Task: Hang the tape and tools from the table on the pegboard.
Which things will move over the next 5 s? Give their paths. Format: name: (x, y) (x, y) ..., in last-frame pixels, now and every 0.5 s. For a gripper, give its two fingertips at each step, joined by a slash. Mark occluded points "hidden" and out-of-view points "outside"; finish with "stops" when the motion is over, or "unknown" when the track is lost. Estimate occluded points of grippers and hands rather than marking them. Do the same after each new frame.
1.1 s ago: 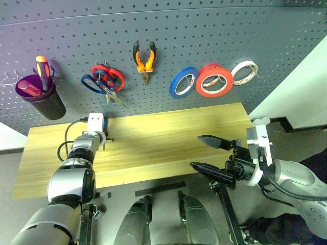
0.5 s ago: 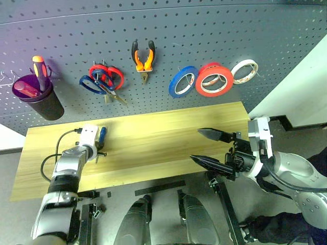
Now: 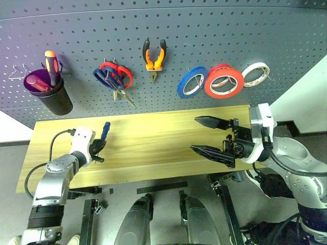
blue-handled screwdriver: (103, 138) (101, 123) (71, 79) (41, 34) (18, 35) (24, 46) (35, 52) (41, 56) (57, 76) (65, 88) (67, 90)
left gripper: (101, 139)/(106, 141) (100, 125)/(105, 127) (68, 79)/(77, 81) (36, 34)/(49, 35) (13, 34)/(26, 34) (19, 48)/(31, 48) (32, 55)/(43, 56) (38, 59)/(49, 60) (40, 61)/(56, 63) (47, 62)/(72, 70) (64, 66)/(88, 79)
right gripper: (194, 118)/(190, 146) (192, 111)/(188, 143) (186, 115)/(183, 147) (181, 119)/(179, 151) (180, 121)/(178, 153) (181, 122)/(178, 154) (182, 120)/(179, 151) (185, 112)/(182, 143) (186, 108)/(183, 139) (188, 109)/(184, 138) (191, 109)/(186, 138)

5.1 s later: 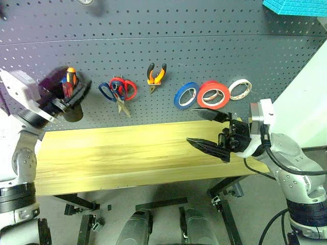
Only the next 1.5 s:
left gripper: (67, 66)/(91, 81) (85, 115)/(103, 127) (93, 140)/(108, 152) (91, 151)/(106, 163)
right gripper: (192, 109)/(186, 138) (204, 128)/(194, 151) (229, 151)/(214, 166) (241, 163)/(225, 177)

